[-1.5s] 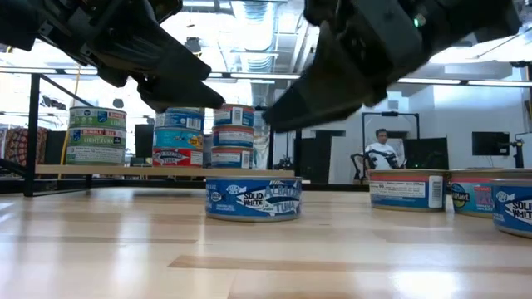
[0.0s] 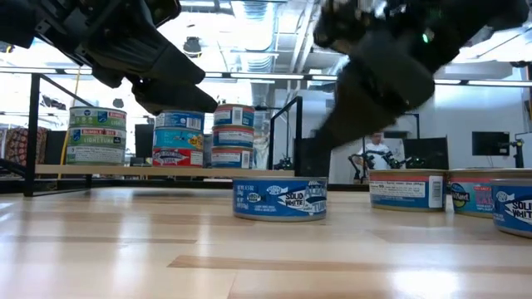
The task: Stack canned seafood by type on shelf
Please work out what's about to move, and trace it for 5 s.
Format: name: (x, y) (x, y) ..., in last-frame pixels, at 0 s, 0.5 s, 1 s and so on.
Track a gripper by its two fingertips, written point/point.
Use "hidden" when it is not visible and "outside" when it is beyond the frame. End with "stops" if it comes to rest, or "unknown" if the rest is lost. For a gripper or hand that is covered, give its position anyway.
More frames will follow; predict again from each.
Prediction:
blue tuna can: (279, 199) (278, 199) (276, 199) (279, 190) (286, 175) (296, 168) (304, 168) stops
robot's left gripper: (216, 105)/(205, 80) (216, 106)/(206, 82) (216, 106)/(206, 82) (215, 107)/(205, 84) (213, 105)/(200, 76) (219, 149)/(208, 129) (228, 134)/(216, 112) (207, 53)/(187, 17) (262, 49)/(241, 21) (318, 90)/(300, 77) (319, 129)/(292, 123)
robot's right gripper: (299, 156)/(303, 152) (311, 160)/(313, 159) (302, 163)/(304, 163) (305, 191)/(307, 191) (319, 207)/(321, 206) (321, 206)/(324, 205) (369, 142)/(369, 146) (347, 88)/(353, 110) (375, 138)/(372, 143) (408, 124)/(398, 128) (416, 92)/(406, 103)

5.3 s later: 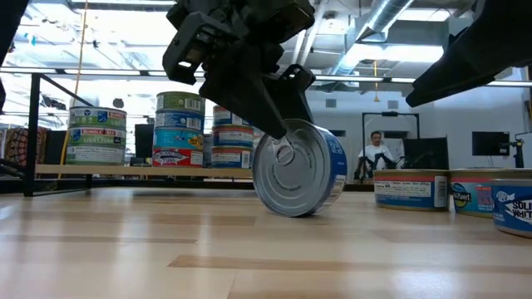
blue tuna can: (299, 168) (296, 167) (246, 118) (215, 86) (196, 67) (187, 65) (185, 75) (183, 86) stops
robot's left gripper: (311, 138)/(281, 135) (306, 144)/(276, 136) (284, 139)/(271, 134) (230, 29)/(220, 16) (200, 59)/(199, 46) (185, 73)/(184, 60) (184, 79)/(185, 65) (179, 96)/(184, 80) (189, 86)/(190, 68) (200, 45)/(194, 31) (165, 60)/(139, 54)
robot's right gripper: (414, 90)/(405, 102) (409, 88)/(402, 101) (409, 88)/(402, 101) (408, 91)/(402, 104) (400, 91)/(394, 106) (401, 88)/(394, 104) (399, 87)/(393, 103) (399, 86)/(392, 103) (399, 87)/(392, 103) (395, 100)/(392, 111) (418, 120)/(412, 126)

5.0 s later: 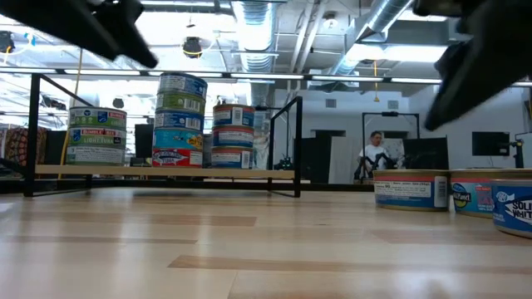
blue tuna can: (527, 208) (524, 208) (509, 210) (405, 215) (371, 217) (370, 216) (364, 210) (357, 203) (356, 202) (360, 202) (365, 203)
robot's left gripper: (165, 60)/(139, 54) (135, 118)/(86, 120) (151, 98)/(100, 90) (168, 80)/(120, 58) (194, 47)/outside (178, 48)/outside (172, 44)/outside (172, 45)/outside (184, 61)/(143, 7) (190, 66)/(152, 14) (184, 65)/(139, 7)
robot's right gripper: (418, 120)/(412, 126) outside outside/(497, 180) (315, 77)/(306, 85) (383, 148)/(362, 160) (382, 181)/(371, 184) (368, 185)/(367, 185) (351, 158)/(351, 158) (385, 140)/(378, 138) (395, 182)/(392, 179) (405, 180)/(400, 178)

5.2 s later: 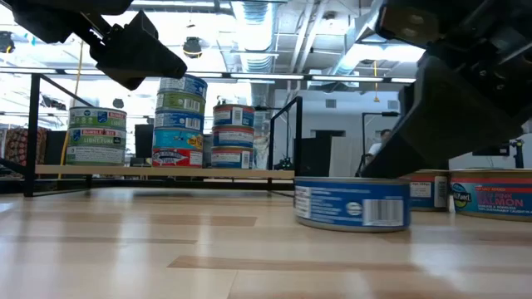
blue tuna can: (352, 203) (303, 207) (301, 207) (283, 205) (279, 205) (279, 205) (279, 205) (275, 204) (301, 179) (309, 171) (288, 185)
robot's left gripper: (183, 64)/(138, 6) (190, 72)/(152, 20) (181, 88)/(143, 39) (182, 89)/(145, 40) (183, 89)/(145, 40) (183, 89)/(145, 40) (183, 89)/(145, 40) (183, 89)/(146, 41) (186, 94)/(159, 45) (197, 128)/(184, 91) (191, 140)/(171, 108)
robot's right gripper: (386, 193)/(382, 190) (276, 144)/(276, 146) (363, 149)/(357, 151) (359, 187)/(357, 187) (335, 150)/(334, 154) (331, 154)/(330, 158) (329, 138)/(327, 144) (326, 180)/(325, 182) (335, 199)/(335, 200) (353, 228)/(351, 226) (326, 202)/(326, 203)

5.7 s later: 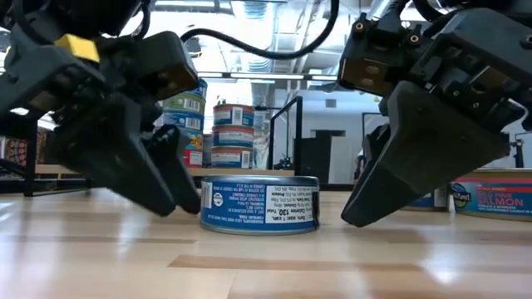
blue tuna can: (259, 204) (251, 203) (243, 202) (238, 202) (211, 170) (205, 162) (201, 154) (197, 146) (194, 138) (232, 152) (270, 166)
robot's left gripper: (200, 202)/(175, 201) (214, 192)/(191, 191) (193, 209)/(174, 211) (195, 208)/(176, 215) (193, 209)/(174, 213) (190, 212)/(171, 214) (175, 203)/(155, 202) (186, 196)/(168, 196) (190, 194)/(173, 194) (197, 193)/(181, 195) (199, 181)/(182, 177)
robot's right gripper: (345, 222)/(340, 220) (310, 204)/(313, 205) (295, 196)/(299, 198) (316, 206)/(316, 204) (249, 159)/(258, 168) (229, 136)/(242, 149) (211, 114)/(226, 130) (205, 106)/(222, 124) (201, 104)/(219, 123) (200, 107)/(219, 123) (207, 124)/(225, 135)

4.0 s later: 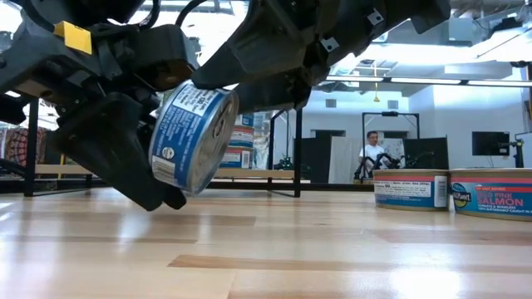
blue tuna can: (194, 138) (232, 152) (270, 166) (277, 169) (275, 169) (275, 169) (275, 169) (275, 169) (267, 168) (241, 164) (209, 154)
robot's left gripper: (190, 194)/(173, 194) (197, 193)/(181, 195) (199, 181)/(182, 177) (194, 184)/(179, 178) (225, 143)/(207, 141) (287, 69)/(272, 58) (303, 89)/(290, 79) (311, 97)/(296, 96) (301, 137)/(271, 147) (267, 157)/(236, 171) (249, 146)/(231, 153)
robot's right gripper: (201, 104)/(219, 123) (200, 107)/(219, 123) (207, 124)/(225, 135) (241, 73)/(258, 86) (341, 114)/(348, 121) (353, 141)/(357, 153) (360, 126)/(359, 141) (365, 119)/(363, 137) stops

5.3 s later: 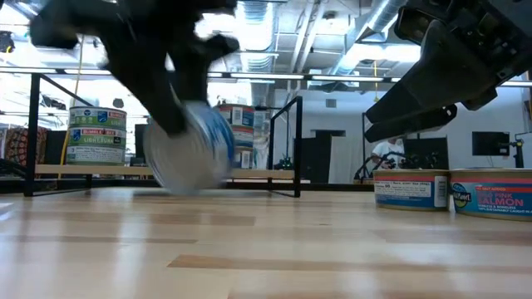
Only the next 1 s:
robot's left gripper: (213, 141)/(193, 145) (124, 63)/(109, 67) outside

